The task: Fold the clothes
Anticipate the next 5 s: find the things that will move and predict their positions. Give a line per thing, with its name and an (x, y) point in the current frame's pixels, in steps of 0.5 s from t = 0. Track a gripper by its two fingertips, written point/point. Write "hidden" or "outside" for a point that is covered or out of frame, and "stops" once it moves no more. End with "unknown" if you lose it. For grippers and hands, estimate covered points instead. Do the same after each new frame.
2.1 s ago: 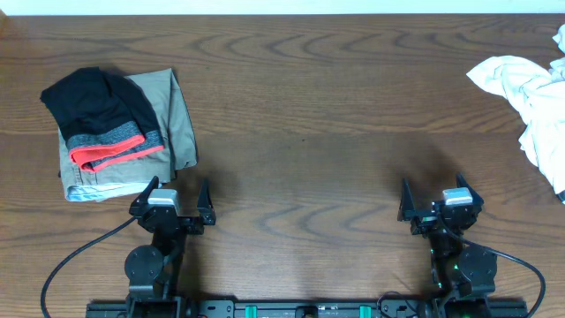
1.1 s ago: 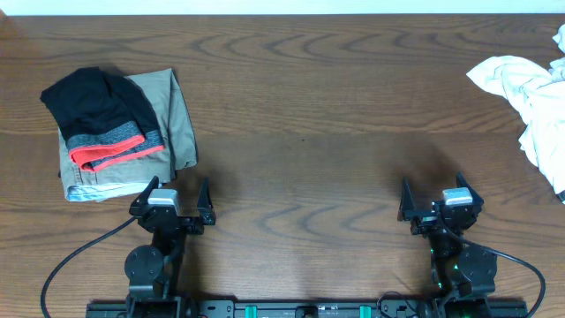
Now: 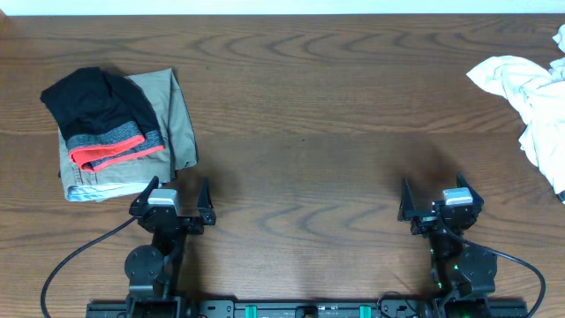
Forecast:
white T-shirt with robot print: (561, 58) (561, 58) (561, 58) (561, 58) (561, 58) (561, 58) (561, 58) (537, 68) (477, 91) (417, 115) (381, 129)
robot's left gripper: (159, 178)/(206, 180) (159, 178)/(205, 179) (133, 147)/(187, 145) (143, 139)/(193, 135) (141, 138)/(191, 133) (141, 138)/(191, 133) (142, 138)/(192, 133) (143, 136)/(192, 132) stops
robot's right gripper: (406, 179)/(455, 174) (406, 179)/(454, 175) (430, 159)/(486, 159) (494, 121)/(549, 135) outside outside outside outside (402, 73)/(405, 72) (392, 81)/(407, 76) (381, 114)/(394, 111)

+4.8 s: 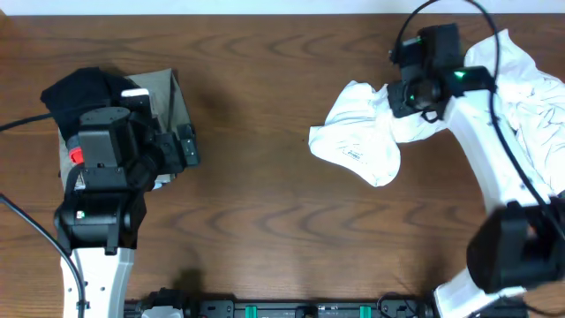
white T-shirt with robot print: (381, 129) (381, 129) (380, 122) (362, 131) (352, 135) (349, 134) (334, 118) (318, 122) (308, 144) (310, 154) (306, 158)
robot's left gripper: (142, 133)/(192, 128) (146, 133)/(195, 128) (155, 119)/(203, 116) (216, 113)/(253, 119) (273, 126)/(302, 143) (285, 117)/(298, 125) (280, 52)/(281, 52) (255, 64)/(256, 65) (243, 104)/(244, 104) (250, 173)/(250, 174) (248, 217)/(248, 217)
robot's right gripper: (390, 100)/(404, 97) (381, 119)/(381, 119) (360, 88)/(360, 88) (336, 92)/(336, 92) (321, 88)/(321, 88) (310, 97)/(310, 97) (332, 90)/(344, 82) (387, 79)/(409, 73) (379, 111)/(395, 109) (333, 101)/(346, 97) (285, 109)/(301, 98)

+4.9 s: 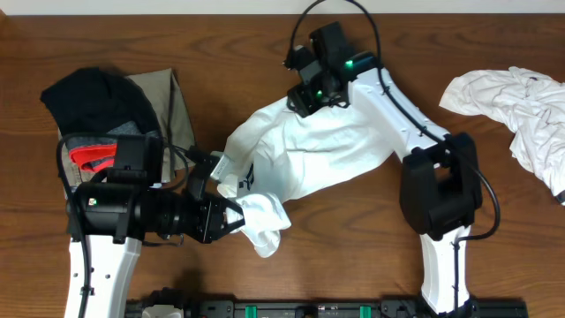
white T-shirt with robot print: (305, 159) (309, 154) (309, 148) (307, 149) (324, 164) (324, 165) (325, 157) (324, 134) (327, 88) (333, 83) (341, 112)
robot's left gripper: (249, 216)/(249, 217) (248, 215)/(248, 215) (236, 150)/(237, 150) (227, 147)/(228, 147) (240, 175)/(241, 175) (241, 175)/(242, 175) (241, 175)/(243, 175) (224, 120)/(225, 121) (204, 34)/(205, 34) outside (227, 136)/(243, 136)
robot's right gripper: (288, 106)/(304, 95) (290, 122)/(290, 122) (334, 66)/(334, 66) (415, 123)/(417, 123) (407, 147)/(419, 147) (396, 166)/(408, 166) (387, 170)/(401, 171) (391, 137)/(391, 137) (444, 25)/(444, 25) (478, 22)/(478, 22) (458, 131)/(472, 132)

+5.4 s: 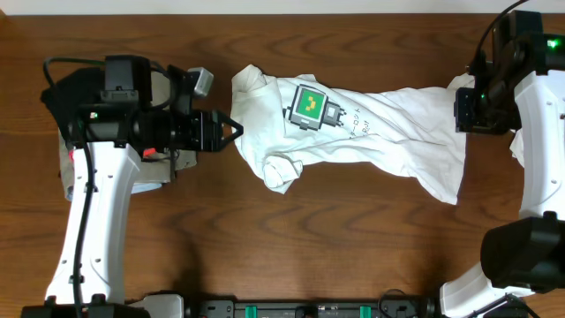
white T-shirt with robot print: (351, 127) (351, 127) (351, 127) (351, 127) (351, 127) (351, 127) (351, 127) (351, 129) (351, 136) (331, 142) (325, 143)
robot's left gripper: (222, 128)/(241, 131) (242, 163)/(273, 164) (255, 166)/(284, 163) (273, 163)/(281, 162) (260, 151)/(261, 151) (233, 141)/(258, 140) (257, 155)/(280, 146) (278, 163)/(283, 161) (253, 155)/(254, 154) (225, 151)/(225, 151) (221, 152)/(222, 152)
robot's right gripper: (458, 128)/(472, 129) (457, 124)/(471, 126) (455, 124)/(468, 126) (456, 125)/(466, 126) (456, 127)/(466, 128) (448, 141)/(457, 142) (446, 143)/(455, 145) (447, 143)/(453, 144) (449, 144)/(452, 144) (426, 162)/(430, 163) (393, 179)/(397, 180)

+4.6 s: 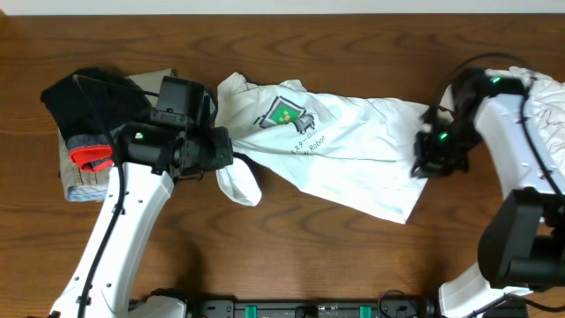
white T-shirt with robot print: (325, 143) (325, 143) (325, 143) (325, 143) (325, 143) (325, 143) (330, 121) (333, 103) (330, 105) (323, 96) (323, 92)
robot's left gripper: (223, 152)/(224, 152) (221, 152)/(222, 152) (221, 152)/(222, 152) (221, 152)/(222, 152) (221, 152)/(222, 152) (222, 146)/(223, 146) (190, 96)/(192, 96) (175, 78)/(176, 78) (167, 64)/(168, 64) (211, 6)/(212, 6) outside
robot's right gripper: (411, 175)/(415, 176) (393, 172)/(398, 172) (393, 163)/(402, 164) (390, 160)/(400, 161) (387, 167)/(393, 167) (392, 161)/(392, 161) (466, 65)/(466, 65) (501, 51)/(501, 51) (535, 39)/(535, 39) (461, 31)/(461, 31) outside

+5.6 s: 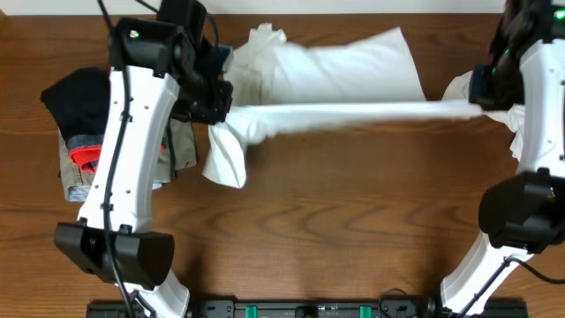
white T-shirt with robot print: (327, 90) (337, 127) (337, 131) (337, 131) (337, 131) (337, 131) (337, 131) (338, 128) (339, 120) (337, 111) (332, 103)
robot's left gripper: (215, 119)/(220, 120) (212, 152)/(224, 154) (227, 158)/(254, 160) (234, 180)/(263, 177) (238, 172)/(264, 169) (240, 178)/(266, 175) (243, 180)/(266, 176) (254, 181)/(254, 181) (242, 144)/(243, 144) (218, 98)/(219, 98) (178, 101)/(180, 101)
robot's right gripper: (485, 114)/(485, 114) (477, 149)/(477, 149) (476, 147)/(476, 147) (473, 146)/(473, 146) (472, 145)/(472, 145) (471, 145)/(471, 145) (471, 145)/(471, 145) (471, 144)/(471, 144) (470, 142)/(470, 142) (489, 110)/(489, 110) (525, 97)/(525, 97)

